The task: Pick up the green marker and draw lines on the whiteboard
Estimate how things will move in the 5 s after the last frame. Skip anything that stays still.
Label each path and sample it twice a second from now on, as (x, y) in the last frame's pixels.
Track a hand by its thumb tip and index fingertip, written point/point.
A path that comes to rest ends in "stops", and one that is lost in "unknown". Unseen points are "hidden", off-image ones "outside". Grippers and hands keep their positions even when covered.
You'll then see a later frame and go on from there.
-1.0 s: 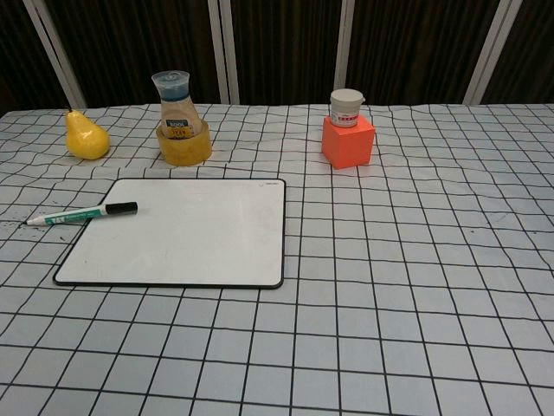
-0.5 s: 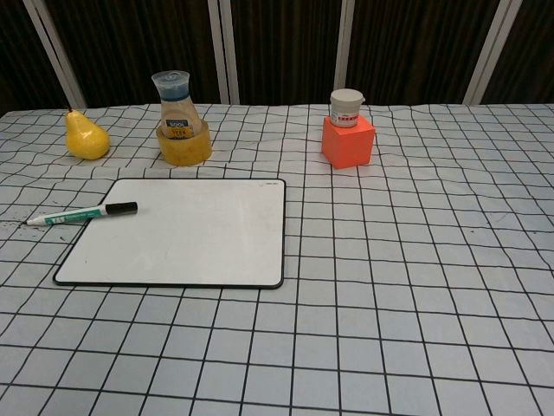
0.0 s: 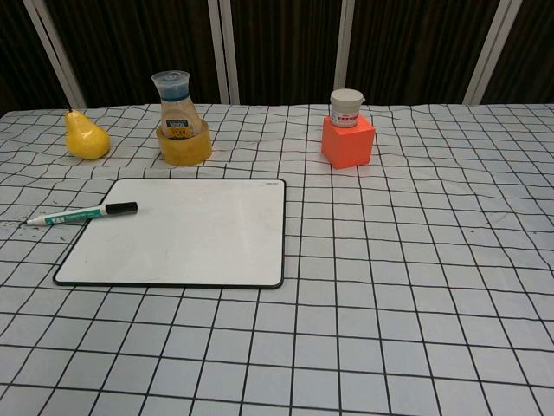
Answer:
green and white marker with black cap: (82, 214) (82, 214) (82, 214) (82, 214) (82, 214) (83, 212) (148, 171) (219, 166) (232, 172) (226, 178) (216, 181)
robot hand with orange thumb: outside outside (61, 194)/(68, 167) (83, 210)/(87, 186) (93, 224)/(96, 204) (96, 220)/(97, 205) (153, 179)/(154, 162) (220, 176)/(219, 158) (232, 182)/(230, 164) (227, 186)/(224, 169) (217, 189)/(214, 172)

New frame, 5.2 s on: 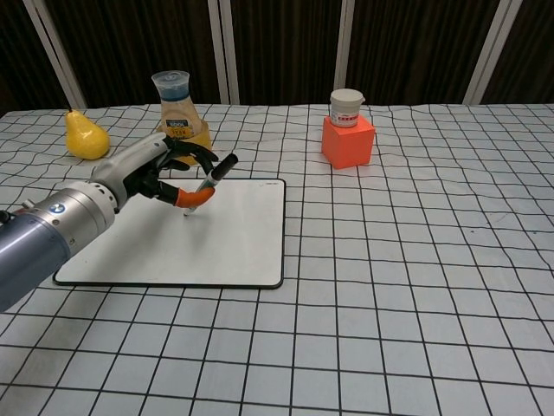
green and white marker with black cap: (211, 183) (162, 159) (171, 134) (218, 163) (244, 172) (241, 181) (206, 200) (156, 183) (106, 139) (68, 164) (54, 211)
robot hand with orange thumb: (213, 190)/(210, 173) (163, 167)/(160, 152) (173, 143)/(169, 127) (220, 170)/(217, 154) (248, 179)/(245, 163) (245, 188)/(241, 173) (211, 207)/(209, 192) (161, 192)/(158, 174) (110, 150)/(108, 130) (73, 172)/(76, 154) (61, 216)/(61, 195)

